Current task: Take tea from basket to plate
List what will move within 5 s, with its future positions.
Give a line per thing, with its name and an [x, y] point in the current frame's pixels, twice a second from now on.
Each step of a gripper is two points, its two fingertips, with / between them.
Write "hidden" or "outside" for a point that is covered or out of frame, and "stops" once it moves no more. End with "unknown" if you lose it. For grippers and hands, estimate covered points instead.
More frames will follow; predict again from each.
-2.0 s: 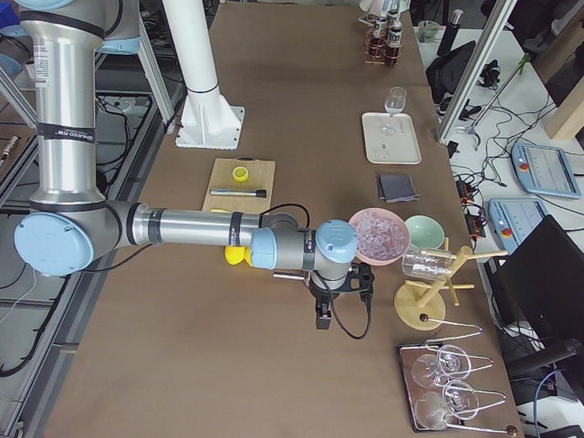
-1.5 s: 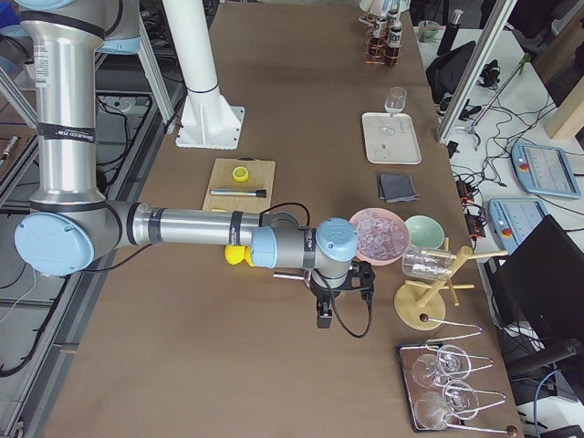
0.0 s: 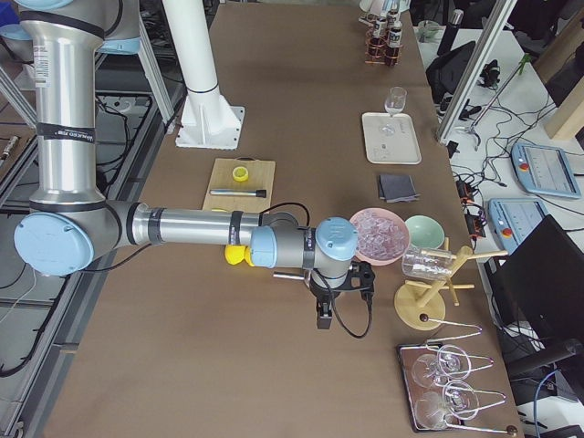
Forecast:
robot's left gripper: outside/[320, 2] outside/[320, 1] outside/[320, 1] outside/[320, 1] outside/[321, 1] outside/[327, 0] outside outside outside outside outside
robot's right gripper: [320, 291]/[321, 323] [321, 290]/[322, 322] [327, 273]/[331, 303] [343, 216]/[354, 242] [350, 158]/[367, 178] [347, 134]/[367, 149] [347, 137]/[370, 150] [350, 148]/[375, 158] [333, 135]/[358, 142] [322, 115]/[347, 119] [326, 106]/[351, 109]

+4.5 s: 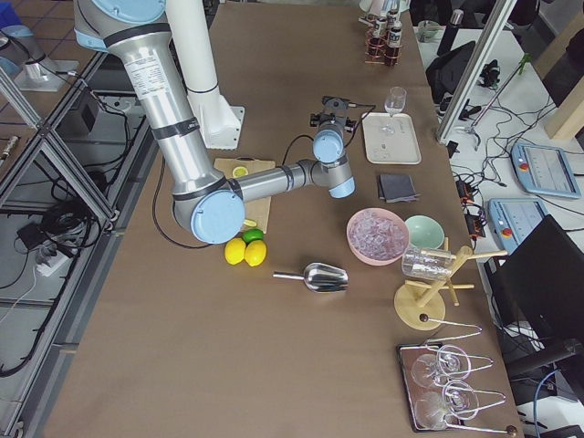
copper wire basket: [383, 42] [383, 42] [383, 42] [383, 42] [383, 41] [382, 35] [371, 31] [354, 34] [338, 47] [322, 66] [313, 84]
tea bottle: [393, 44] [393, 44] [393, 44] [393, 44] [393, 43] [392, 36] [382, 34] [367, 36] [351, 52] [335, 74] [326, 94]
tea bottle: [377, 38] [377, 38] [377, 38] [377, 38] [377, 37] [375, 28] [364, 24] [346, 26] [330, 39] [314, 59] [305, 77]
tea bottle: [390, 30] [390, 30] [390, 30] [390, 30] [390, 30] [387, 22] [376, 18] [359, 18] [345, 31] [334, 51] [327, 70]
robot's left gripper: outside outside outside outside [391, 2]/outside outside outside outside [341, 5]/[346, 4] [330, 23]/[335, 22] [322, 46]/[327, 46]
robot's right gripper: [322, 116]/[347, 120] [326, 107]/[351, 109] [317, 103]/[341, 105] [312, 105]/[336, 107] [310, 108]/[334, 111] stops

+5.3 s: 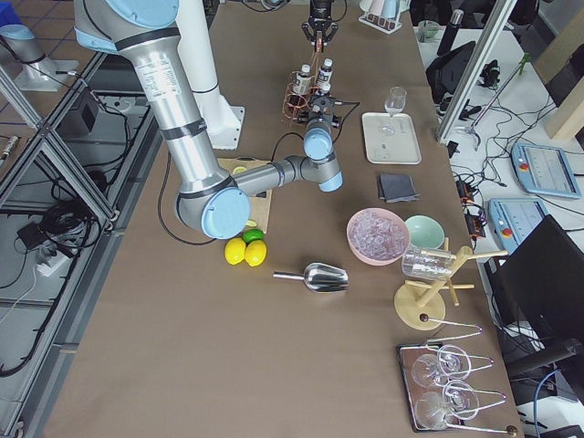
copper wire basket: [308, 95] [309, 104] [308, 108] [308, 111] stops
tea bottle: [320, 106] [316, 116] [315, 119] [313, 122] hidden hidden hidden hidden hidden hidden hidden
tea bottle: [300, 88] [301, 95] [300, 98] [299, 102] stops
tea bottle: [322, 82] [324, 88] [323, 91] [322, 94] stops
robot's left gripper: [317, 54]/[322, 55] [313, 63]/[319, 63] [314, 69]/[319, 70] stops
robot's right gripper: [308, 111]/[332, 114] [306, 115]/[329, 118] [304, 118]/[328, 121] [304, 117]/[328, 120] [304, 117]/[328, 120] [308, 115]/[331, 118] [306, 107]/[329, 111] [311, 101]/[333, 106] [316, 102]/[338, 107] [320, 100]/[336, 104] [321, 99]/[332, 103]

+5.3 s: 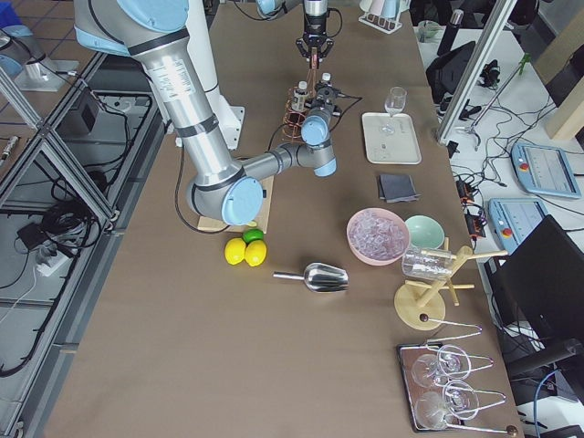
copper wire basket: [307, 115] [307, 115] [307, 115] [315, 106] [326, 94] [338, 82] [356, 65] [374, 48] [380, 41] stops
tea bottle: hidden hidden hidden hidden hidden [424, 110] [412, 119] [400, 128] [395, 132] stops
tea bottle: [298, 105] [298, 105] [298, 105] [307, 96] [317, 86] [328, 75] [348, 58] [367, 41] [374, 34] stops
tea bottle: [321, 96] hidden hidden hidden hidden [348, 67] [365, 49] [382, 32] [388, 26] stops
robot's left gripper: [312, 70]/[318, 70] [312, 70]/[318, 71] [312, 70]/[318, 71] [312, 70]/[318, 71] [320, 60]/[326, 60] [340, 37]/[346, 36] [362, 10]/[367, 9] outside outside stops
robot's right gripper: [322, 99]/[330, 102] [324, 91]/[332, 93] [331, 66]/[340, 69] [350, 49]/[358, 53] [398, 59]/[407, 62] [435, 80]/[443, 84] [428, 91]/[434, 95] [408, 101]/[414, 106] [402, 107]/[408, 112] stops

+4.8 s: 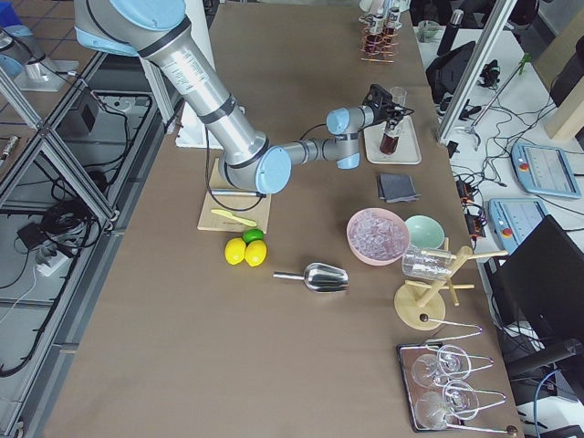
robot's left gripper: outside outside outside outside outside outside/[337, 3] outside/[328, 5] outside/[323, 6] stops
robot's right gripper: [399, 107]/[405, 111] [396, 105]/[407, 113] [396, 100]/[414, 111] [398, 102]/[417, 113] [391, 122]/[410, 136] [351, 145]/[364, 164] [332, 196]/[338, 220] [318, 251]/[315, 280] [307, 282]/[301, 312] [307, 287]/[301, 318] [302, 290]/[295, 322]

